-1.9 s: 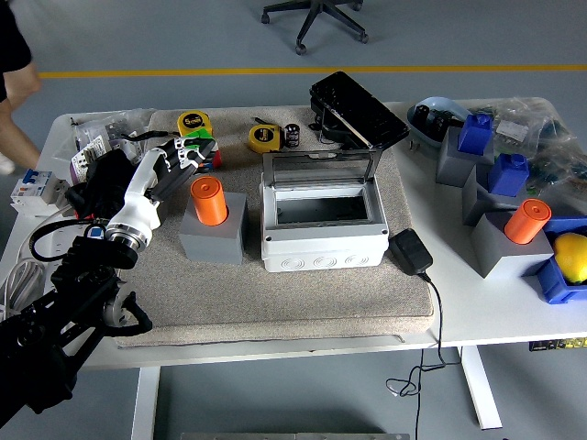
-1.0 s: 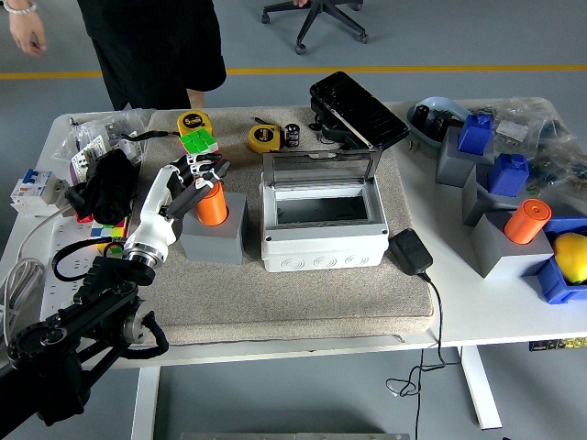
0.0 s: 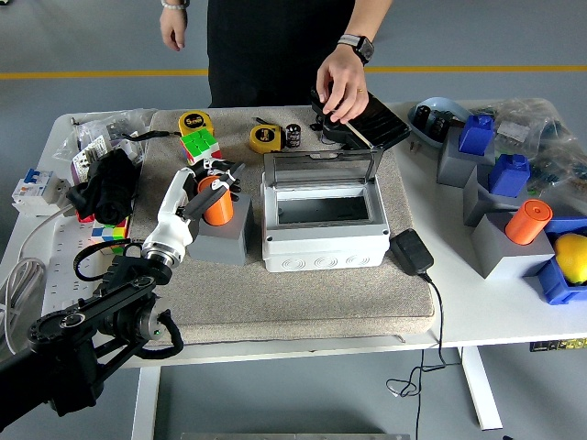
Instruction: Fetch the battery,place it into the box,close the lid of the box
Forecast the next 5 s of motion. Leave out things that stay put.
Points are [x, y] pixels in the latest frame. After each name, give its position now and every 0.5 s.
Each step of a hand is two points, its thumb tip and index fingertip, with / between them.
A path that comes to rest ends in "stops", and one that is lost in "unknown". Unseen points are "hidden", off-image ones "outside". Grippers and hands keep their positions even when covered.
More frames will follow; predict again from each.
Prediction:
orange cylindrical battery: [216, 202] [216, 202] [217, 202] [226, 198] [242, 188] [274, 193] [302, 198] [316, 196] [293, 195] [290, 206] [329, 208]
left five-fingered robot hand: [243, 165]/[232, 168] [245, 165]/[228, 173] [247, 163]/[226, 176] [259, 159]/[236, 172] [292, 159]/[261, 168] [340, 189]/[302, 181] [374, 210]/[333, 190] [389, 204]/[349, 188] [393, 203]/[370, 181] [393, 191]/[370, 174] [361, 182]/[337, 167]
human hand with bracelet on the left: [182, 47]/[177, 51] [181, 60]/[176, 65] [180, 69]/[176, 74] [181, 71]/[176, 76] [182, 76]/[178, 81] [184, 78]/[179, 83] [184, 79]/[180, 83] [183, 80]/[179, 85] stops
human hand with watch on the right: [323, 100]/[326, 112] [310, 121]/[318, 139] [303, 138]/[314, 160] [305, 143]/[316, 167] stops

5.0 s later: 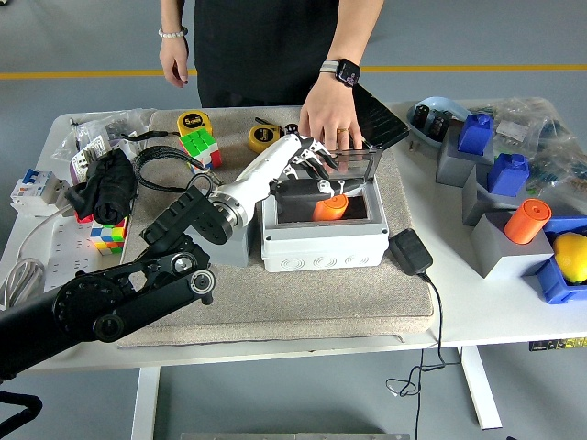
transparent hinged box lid: [321, 167] [321, 167] [322, 167] [323, 177] [325, 192] [327, 197] [325, 207] [325, 209] [325, 209] [319, 202] [320, 201]
left five-fingered robot hand: [361, 182]/[337, 167] [348, 137]/[327, 115] [363, 162]/[344, 137] [372, 187]/[353, 163] [373, 205]/[354, 184] [376, 212]/[358, 194] [364, 160]/[350, 152] [244, 39]/[241, 45] [164, 49]/[168, 60] [107, 62]/[112, 76] [98, 71]/[101, 85]
human hand with bracelet on the left: [185, 82]/[182, 88] [185, 84]/[182, 89] [186, 84]/[182, 90] [186, 84]/[182, 89] [186, 84]/[182, 89] [186, 84]/[182, 90] [187, 85]/[183, 91] [187, 85]/[183, 91] [188, 81]/[185, 87] [200, 60]/[196, 64] [176, 35]/[172, 39]
human hand with watch on the right: [305, 145]/[317, 170] [305, 145]/[317, 171] [305, 145]/[317, 171] [304, 145]/[316, 171] [303, 146]/[313, 173] [303, 146]/[314, 176] [305, 148]/[314, 177] [306, 151]/[314, 179] [337, 169]/[361, 193] [354, 176]/[379, 213] [337, 128]/[353, 147]

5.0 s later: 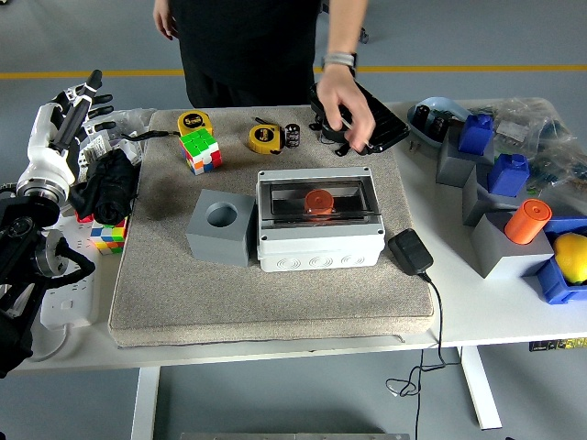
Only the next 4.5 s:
left five-fingered robot hand: [98, 71]/[101, 85] [99, 76]/[101, 90] [91, 70]/[94, 83] [86, 66]/[90, 80] [88, 69]/[92, 82] [90, 72]/[92, 85] [97, 73]/[100, 86] stops
human hand with watch on the right: [337, 128]/[353, 147] [5, 38]/[18, 42] outside outside outside outside outside outside outside outside

